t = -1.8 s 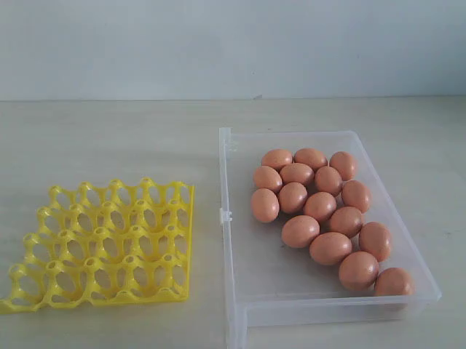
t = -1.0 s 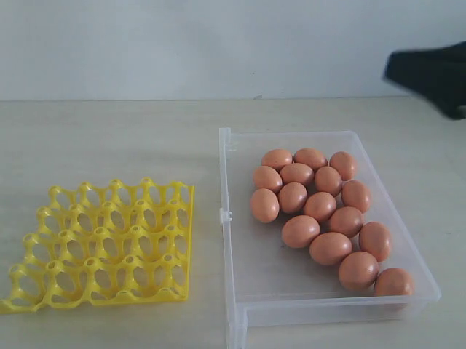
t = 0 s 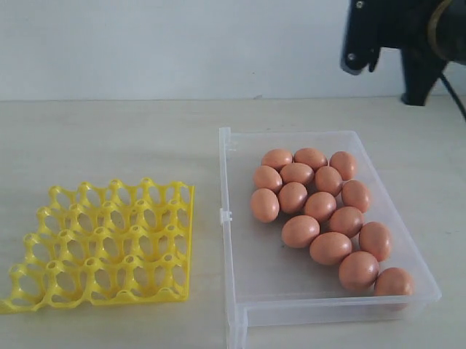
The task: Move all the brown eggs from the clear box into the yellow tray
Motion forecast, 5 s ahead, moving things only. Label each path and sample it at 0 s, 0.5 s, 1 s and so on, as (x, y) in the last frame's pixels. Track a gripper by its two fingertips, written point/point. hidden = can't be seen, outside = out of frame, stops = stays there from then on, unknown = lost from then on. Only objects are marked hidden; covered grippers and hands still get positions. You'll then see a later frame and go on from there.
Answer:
brown egg: (300, 231) (300, 231) (300, 231) (300, 231) (300, 231) (300, 231) (300, 231) (300, 231) (299, 234) (271, 250) (251, 242)
robot's right gripper: (411, 18)/(412, 16) (393, 125)/(393, 124) (350, 208)/(350, 207) (326, 244)/(325, 243) (326, 257)/(310, 229) (319, 255)/(311, 183) (311, 216)/(310, 208) (314, 259)/(303, 187) (304, 267)/(291, 198) (309, 266)/(300, 225) (304, 247)/(303, 232)

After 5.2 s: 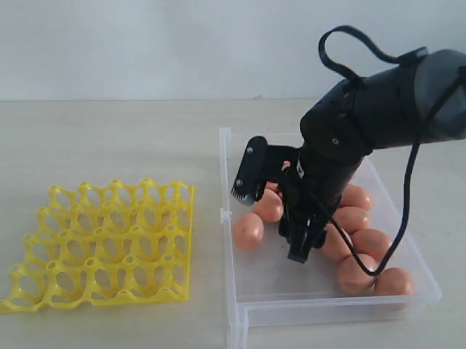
brown egg: (335, 243) (337, 244) (335, 246) (329, 249) hidden (261, 150) (182, 161) (102, 173) (36, 185) (38, 205) (30, 198)
brown egg: (248, 231) (251, 225) (251, 225) (251, 225) (250, 229) (265, 223) hidden hidden hidden hidden hidden
brown egg: hidden hidden hidden hidden (322, 204) (312, 211) hidden hidden hidden hidden hidden
brown egg: (268, 205) (268, 205) (268, 205) (268, 205) (243, 190) (245, 192) hidden hidden hidden hidden hidden
brown egg: (267, 180) (267, 180) (267, 180) (267, 180) (248, 173) (245, 165) stops
yellow egg tray: (108, 246) (108, 246) (108, 246) (108, 246) (108, 246) (108, 246) (105, 248) (103, 250) (100, 252) stops
robot's right gripper: (296, 238)/(306, 197) (313, 248)/(343, 224) (314, 258)/(347, 232) (311, 257)/(332, 241) (255, 192)/(279, 189) (233, 153)/(256, 145) (99, 135)/(126, 120) (34, 155)/(65, 151) (14, 190)/(46, 184) (23, 216)/(53, 202) (14, 208)/(42, 191)

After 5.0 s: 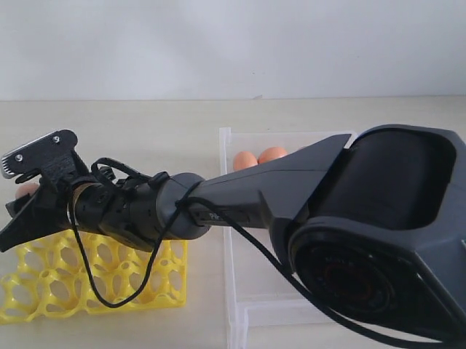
brown egg: (30, 198) (44, 191) (51, 190) (52, 194) (53, 198) hidden hidden (71, 201) hidden hidden (82, 208)
yellow egg tray: (100, 254) (101, 254) (104, 256) (106, 258) (109, 260) (113, 260) (116, 260) (116, 260) (116, 260) (116, 260) (127, 265)
robot's right gripper: (14, 208)/(42, 191) (36, 197)/(64, 183) (34, 194)/(63, 182) (33, 199)/(62, 186) (39, 208)/(66, 193) (50, 206)/(77, 191) (47, 204)/(81, 187) (40, 189)/(75, 172) (82, 190)/(83, 190) (81, 208)/(81, 208) (61, 197)/(61, 197)

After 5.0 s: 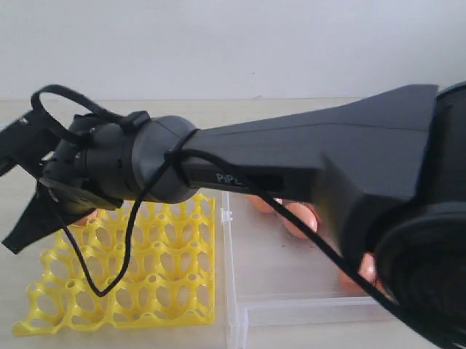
yellow egg tray: (127, 265) (127, 265) (127, 265) (122, 260) (131, 258) stops
robot's right gripper: (61, 197)/(61, 197) (48, 192)/(48, 192) (71, 204)/(72, 204) (81, 210)/(81, 210) (103, 179)/(103, 179) (178, 180)/(178, 180) (303, 173)/(303, 172) (303, 122)/(304, 121) (302, 133)/(302, 133) (364, 85)/(364, 85) (298, 166)/(323, 155)

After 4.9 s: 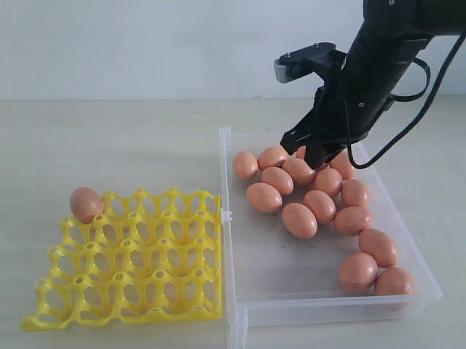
brown egg: (299, 220) (299, 220) (299, 220) (304, 221) (294, 213) (295, 159) (181, 145) (111, 180) (108, 194) (116, 196) (119, 199)
brown egg: (319, 207) (319, 207) (319, 207) (331, 208) (327, 209) (321, 209) hidden (325, 210) stops
brown egg: (264, 197) (264, 197) (264, 197) (264, 197) (260, 196) (282, 205) hidden hidden hidden hidden hidden
robot's right gripper: (309, 162)/(321, 156) (301, 211)/(325, 196) (290, 216)/(311, 197) (288, 230)/(308, 212) (279, 219)/(299, 205) (279, 157)/(304, 154) (172, 152)/(195, 138) (77, 203)/(97, 176) (93, 208)/(112, 185) (106, 206)/(126, 185) (105, 209)/(125, 187)

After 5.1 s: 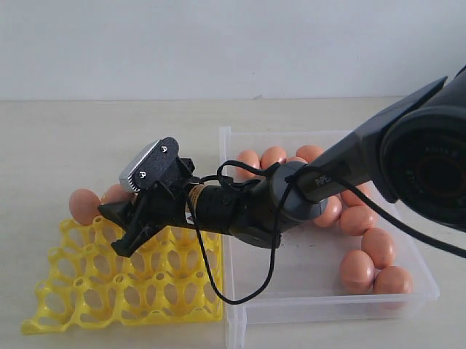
brown egg: (325, 210) (325, 210) (325, 210) (325, 210) (325, 210) (325, 210) (325, 210) (325, 210) (320, 204) hidden (277, 133)
brown egg: hidden hidden (296, 205) (296, 205) (296, 205) (296, 205) (296, 205) (286, 200) (281, 199) (245, 201) (244, 202)
brown egg: hidden hidden (278, 187) (278, 187) (278, 187) (278, 187) (278, 187) (272, 182) (270, 180) (242, 175) (247, 177)
brown egg: (248, 164) (248, 164) (248, 164) (248, 164) (248, 164) (248, 164) (248, 164) (248, 164) (248, 164) (234, 158) (235, 159)
brown egg: (357, 220) (357, 220) (357, 220) (357, 220) (357, 220) (357, 220) (357, 220) (361, 221) (361, 220) (353, 211) (352, 212)
brown egg: (378, 247) (378, 247) (378, 247) (378, 247) (378, 247) (378, 247) (378, 247) (378, 248) (376, 247) (371, 238) (372, 241)
robot's right gripper: (103, 211)/(127, 184) (89, 194)/(118, 163) (121, 154)/(134, 137) (232, 150)/(232, 150) (322, 218)/(330, 210) (305, 213)/(340, 204) (314, 197)/(337, 201) (309, 203)/(345, 211) (306, 197)/(334, 199) (256, 178)/(279, 175) (264, 140)/(289, 134)

